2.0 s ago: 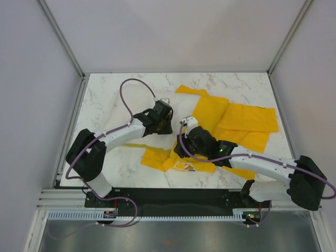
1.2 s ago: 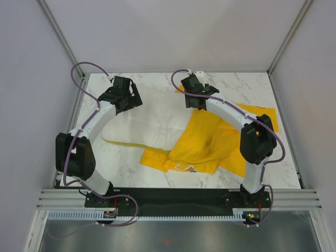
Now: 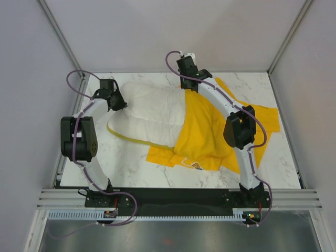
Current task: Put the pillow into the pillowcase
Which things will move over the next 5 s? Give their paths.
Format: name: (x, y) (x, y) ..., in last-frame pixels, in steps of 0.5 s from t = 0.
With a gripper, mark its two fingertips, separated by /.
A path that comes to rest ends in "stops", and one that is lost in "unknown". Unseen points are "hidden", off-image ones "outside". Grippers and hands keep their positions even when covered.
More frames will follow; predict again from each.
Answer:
white pillow with yellow-green band: (159, 115) (171, 113) (189, 133) (190, 134) (194, 137) (192, 143) (188, 144) (187, 146) (191, 151) (194, 152) (196, 150)
yellow pillowcase: (222, 130) (227, 123) (233, 113) (226, 108) (227, 104) (227, 102) (227, 102) (228, 102) (228, 103) (226, 103) (223, 103)
robot's left gripper: (126, 106)/(127, 106) (144, 99)/(145, 99) (161, 147)/(161, 147) (168, 148)/(168, 148) (165, 142)/(165, 142) (178, 165)/(187, 172) (143, 131)/(157, 131) (146, 122)/(159, 117) (150, 121)/(160, 114) (160, 112)/(160, 112) (159, 128)/(159, 128)
robot's right gripper: (187, 85)/(187, 85) (189, 85)/(189, 85) (185, 93)/(185, 93) (173, 92)/(174, 92) (175, 111)/(190, 107) (167, 111)/(183, 108) (170, 122)/(184, 120) (177, 125)/(177, 125) (177, 126)/(177, 126) (177, 125)/(177, 125) (179, 125)/(179, 125)

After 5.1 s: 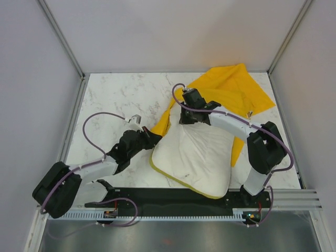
white pillow with yellow-green band: (197, 150) (197, 149) (196, 148) (194, 146) (187, 144) (181, 141) (175, 139) (172, 137) (161, 143) (149, 145) (149, 145)
yellow pillowcase: (222, 103) (209, 103) (197, 103) (186, 105) (177, 108) (168, 111) (162, 112) (162, 105) stops
robot's left gripper: (161, 136)/(161, 136) (154, 152)/(154, 152) (151, 147)/(151, 147) (147, 152)/(147, 152) (150, 148)/(150, 148) (147, 119)/(147, 119) (132, 127)/(132, 127) (117, 127)/(117, 127) (119, 114)/(119, 114) (115, 116)/(115, 116) (116, 135)/(116, 135)
robot's right gripper: (181, 122)/(181, 122) (182, 119)/(196, 117) (174, 178)/(188, 164) (172, 195)/(182, 179) (166, 154)/(166, 154) (163, 95)/(163, 95) (148, 138)/(153, 133) (167, 111)/(177, 106) (155, 133)/(161, 122) (164, 110)/(175, 102) (175, 107)/(183, 100)

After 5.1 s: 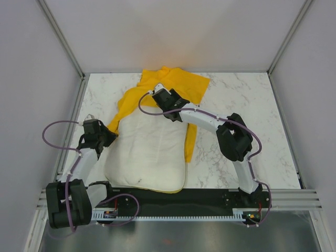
white pillow with yellow-green band: (149, 145) (149, 145) (149, 145) (151, 145) (153, 145) (159, 146) (162, 148) (153, 147) (153, 147) (156, 146) (162, 144)
yellow pillowcase: (163, 103) (163, 103) (163, 103) (163, 103) (163, 103) (173, 103) (189, 107) (219, 128) (220, 129) (223, 127) (225, 125)
robot's left gripper: (116, 135)/(116, 135) (117, 138)/(117, 138) (118, 139)/(118, 139) (119, 139)/(119, 139) (119, 139)/(119, 139) (120, 139)/(120, 139) (145, 120)/(145, 120) (140, 104)/(151, 99) (106, 129)/(120, 118) (109, 149)/(122, 138) (122, 149)/(132, 140)
robot's right gripper: (175, 108)/(183, 101) (180, 103)/(180, 103) (181, 106)/(187, 101) (174, 115)/(180, 107) (181, 101)/(185, 97) (182, 102)/(182, 102) (188, 128)/(188, 128) (180, 145)/(191, 137) (177, 135)/(187, 127) (192, 123)/(192, 123) (187, 122)/(187, 122)

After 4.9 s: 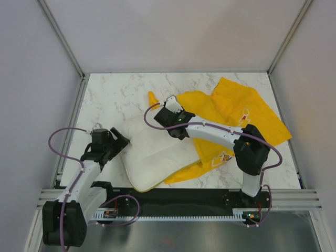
white pillow with yellow-green band: (160, 144) (159, 133) (147, 106) (142, 96) (141, 95) (132, 92) (152, 118) (162, 132) (167, 142) (167, 143) (170, 142)
yellow pillowcase: (225, 125) (220, 125) (204, 125) (196, 129) (191, 135) (188, 132) (198, 154) (208, 163) (213, 164) stops
robot's left gripper: (118, 151)/(128, 141) (139, 140)/(139, 140) (137, 82)/(137, 82) (124, 36)/(124, 36) (146, 63)/(146, 63) (123, 60)/(123, 60) (156, 95)/(156, 95) (171, 118)/(171, 118) (166, 121)/(166, 121) (174, 125)/(174, 125) (144, 117)/(164, 128)
robot's right gripper: (190, 121)/(190, 121) (184, 122)/(184, 122) (175, 98)/(175, 98) (167, 82)/(167, 82) (156, 78)/(156, 78) (168, 106)/(168, 106) (177, 126)/(185, 125) (184, 108)/(198, 109) (178, 97)/(193, 107) (170, 105)/(185, 115) (188, 110)/(188, 110)

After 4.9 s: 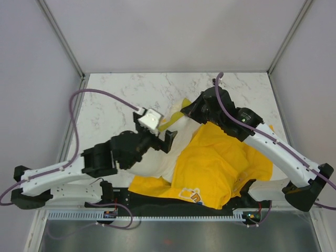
white pillow with yellow-green band: (168, 143) (179, 141) (185, 143) (185, 143) (182, 143) (165, 139) (176, 142) (169, 132) (167, 131) (166, 129) (166, 121)
robot's left gripper: (157, 118)/(177, 131) (129, 123)/(148, 123) (146, 147)/(161, 146) (156, 153)/(169, 152) (163, 153)/(163, 153) (156, 136)/(156, 136) (155, 139)/(155, 139) (155, 139)/(155, 139) (154, 138)/(154, 138) (153, 136)/(153, 136) (152, 130)/(152, 130)
robot's right gripper: (184, 111)/(184, 111) (212, 114)/(212, 114) (215, 117)/(215, 117) (215, 117)/(215, 117) (213, 117)/(213, 117) (186, 112)/(200, 113) (210, 117)/(228, 123) (214, 115)/(229, 120) (184, 144)/(197, 144) (183, 141)/(192, 142) (185, 131)/(185, 131)

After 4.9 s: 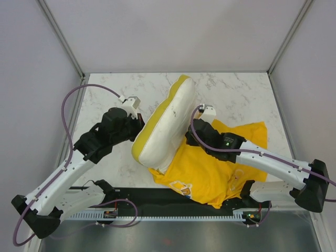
white pillow with yellow-green band: (166, 125) (165, 95) (172, 117) (157, 112) (157, 111) (155, 108) (151, 105) (147, 104) (143, 106) (149, 100) (151, 89)
yellow pillowcase: (211, 163) (189, 152) (172, 150) (168, 150) (173, 149) (176, 149) (177, 149) (178, 149) (177, 149) (181, 144) (187, 134)
robot's left gripper: (152, 131)/(152, 131) (149, 90)/(149, 90) (147, 106)/(147, 106) (146, 112)/(146, 112) (141, 113)/(141, 113) (140, 106)/(140, 106) (142, 107)/(142, 107) (140, 109)/(140, 109) (137, 112)/(137, 112) (133, 104)/(133, 104) (125, 83)/(125, 83)
robot's right gripper: (187, 134)/(187, 134) (178, 86)/(178, 86) (189, 109)/(193, 110) (178, 103)/(183, 103) (214, 106)/(220, 107) (172, 126)/(183, 124) (147, 128)/(160, 126) (149, 126)/(166, 123) (156, 128)/(162, 126) (159, 107)/(159, 107) (173, 96)/(173, 96)

